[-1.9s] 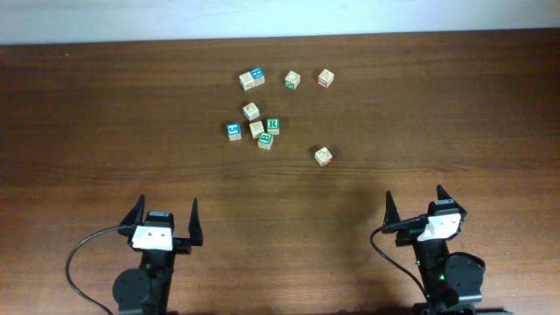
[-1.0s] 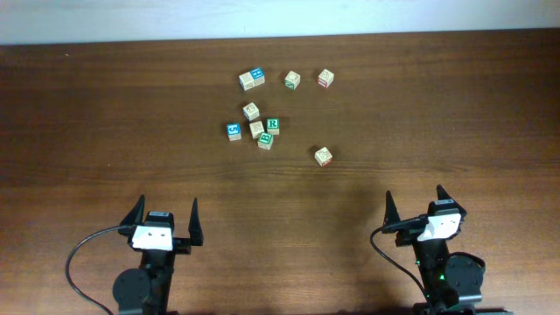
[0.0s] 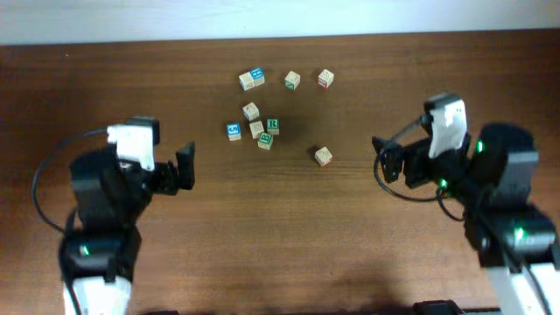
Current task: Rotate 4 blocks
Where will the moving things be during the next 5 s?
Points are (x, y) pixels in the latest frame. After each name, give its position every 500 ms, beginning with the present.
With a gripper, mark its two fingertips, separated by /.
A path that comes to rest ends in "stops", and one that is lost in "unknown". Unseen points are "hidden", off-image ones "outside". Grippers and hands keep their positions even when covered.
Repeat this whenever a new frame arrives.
wooden block with red side: (324, 157) (324, 157) (324, 158) (326, 163) (328, 168) stops
green R block: (273, 126) (273, 126) (273, 126) (273, 126) (273, 126) (273, 126) (273, 126) hidden (304, 163) (310, 168) (312, 170)
robot's left gripper: (142, 141)/(191, 145) (164, 135)/(205, 137) stops
robot's right gripper: (374, 140)/(418, 122) (316, 133)/(347, 122) (317, 158)/(331, 152) (325, 170)/(332, 171) (322, 170)/(335, 171) (297, 111)/(317, 108) (266, 116)/(283, 114) (273, 124)/(283, 123) (295, 137)/(303, 137) (306, 165)/(314, 165) (305, 163)/(319, 163)

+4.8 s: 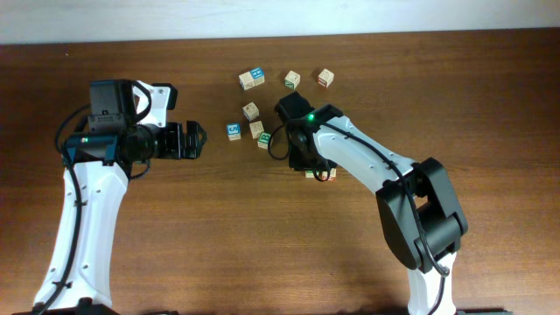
green B block: (265, 141) (265, 141) (265, 141) hidden (282, 149) (289, 159) (296, 169) stops
plain wooden picture block: (256, 129) (256, 129) hidden (256, 129) (256, 129) (256, 129) (256, 129) hidden hidden hidden (280, 169)
robot's right gripper: (305, 163)/(319, 163) (268, 111)/(287, 111) (255, 133)/(275, 135) (259, 138)/(273, 140) (275, 149)/(286, 148) (291, 169)/(302, 168) (260, 121)/(281, 116) (248, 128)/(267, 121) (254, 128)/(261, 126) (274, 148)/(282, 146) (269, 165)/(276, 163)

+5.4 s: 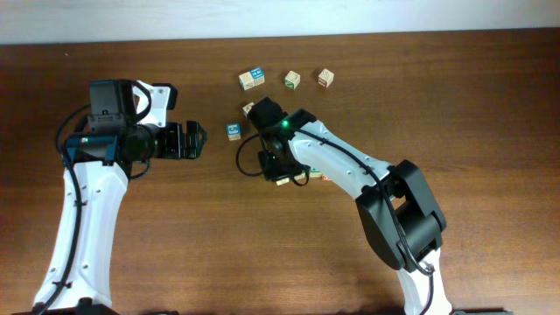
wooden block with red side: (329, 171) hidden hidden hidden (349, 171) hidden hidden hidden (345, 167) (328, 170) (318, 171)
green R block: (315, 169) hidden hidden hidden (335, 167) (335, 167) (335, 167) (335, 167) (332, 168) (315, 170) (305, 171)
green B block: (298, 171) (298, 171) hidden hidden (322, 166) (322, 166) (322, 166) (322, 166) (319, 167) (302, 169) (292, 170)
plain wooden picture block: (282, 177) (281, 177) (297, 171) (308, 168) (309, 168) (309, 168) (309, 168) (309, 168) (306, 168) (290, 169) (280, 169)
robot's right gripper: (276, 174)/(283, 172) (263, 167)/(276, 163) (270, 183)/(277, 181) (286, 174)/(295, 174) (330, 151)/(347, 151) (336, 173)/(339, 172) (349, 182)/(349, 182) (361, 169)/(361, 169) (351, 166)/(351, 166) (330, 168)/(333, 168) (283, 142)/(285, 141)

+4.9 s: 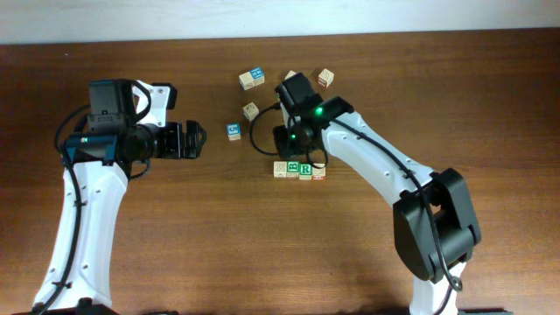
robot's left gripper: (164, 134)/(205, 136) (164, 134)/(205, 136) (164, 134)/(205, 136) (164, 134)/(205, 136) (164, 134)/(205, 136) (164, 134)/(205, 136) (164, 134)/(205, 136) (164, 134)/(205, 136) (164, 134)/(205, 136) (215, 145)/(215, 145) (267, 162)/(267, 162)
robot's right gripper: (285, 146)/(288, 145) (285, 152)/(286, 152) (282, 154)/(288, 154) (284, 158)/(290, 157) (284, 159)/(290, 158) (251, 160)/(259, 158) (261, 169)/(269, 168) (265, 168)/(270, 166) (333, 141)/(340, 141) (343, 159)/(344, 159) (332, 167)/(332, 167)

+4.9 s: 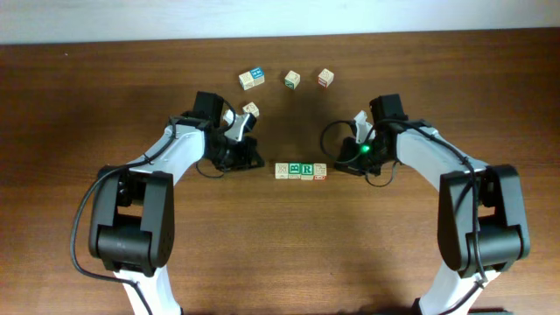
wooden block with red side: (320, 171) (318, 171) (318, 171) (319, 171) (319, 171) (319, 171) (319, 171) (318, 171) (312, 169) (304, 165) (299, 162)
green R block: (307, 171) (305, 171) (305, 171) (306, 171) (306, 171) (306, 171) (306, 171) (304, 171) (299, 169) (291, 167) (285, 165)
green B block: (294, 171) (292, 171) (293, 171) (293, 171) (293, 171) (294, 171) (294, 171) (291, 171) (286, 169) (279, 167) (274, 167)
plain wooden picture block: (282, 171) (280, 171) (280, 171) (281, 171) (281, 171) (281, 171) (281, 170) (279, 170) (274, 170) (267, 169) (263, 169)
robot's left gripper: (264, 164)/(264, 164) (273, 167)/(273, 167) (271, 168)/(271, 168) (275, 169)/(275, 169) (275, 170)/(275, 170) (275, 170)/(275, 170) (275, 170)/(275, 170) (274, 169)/(274, 169) (271, 169)/(271, 169) (266, 170)/(266, 170) (262, 170)/(262, 170)
robot's right gripper: (335, 166)/(335, 166) (326, 170)/(327, 170) (326, 170)/(326, 171) (327, 171)/(327, 171) (330, 171)/(330, 171) (329, 172)/(329, 172) (327, 173)/(327, 173) (325, 172)/(325, 172) (320, 167)/(320, 167) (312, 165)/(313, 165) (305, 162)/(305, 162)

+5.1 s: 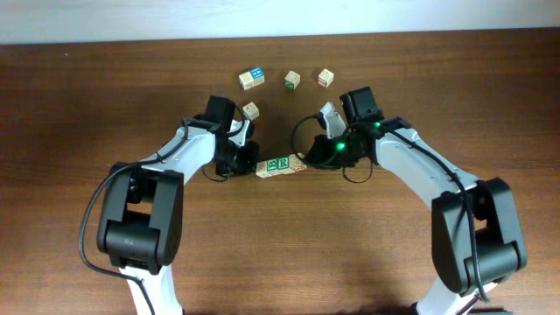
wooden block with red side: (298, 162) (283, 156) stops
plain wooden picture block: (263, 169) (264, 167) (278, 175) stops
robot's left gripper: (261, 170)/(261, 170) (260, 169)/(260, 169) (272, 171)/(272, 171) (239, 146)/(239, 146) (236, 147)/(236, 147) (236, 147)/(236, 147) (236, 147)/(236, 147) (236, 147)/(236, 147) (236, 147)/(236, 147) (227, 145)/(236, 144) (188, 113)/(229, 115)
robot's right gripper: (304, 161)/(304, 161) (288, 154)/(288, 154) (278, 159)/(278, 159) (282, 154)/(282, 154) (279, 156)/(280, 156) (276, 153)/(282, 153) (272, 153)/(279, 153) (272, 152)/(280, 152) (271, 152)/(281, 151) (274, 136)/(296, 132) (380, 176)/(434, 160)

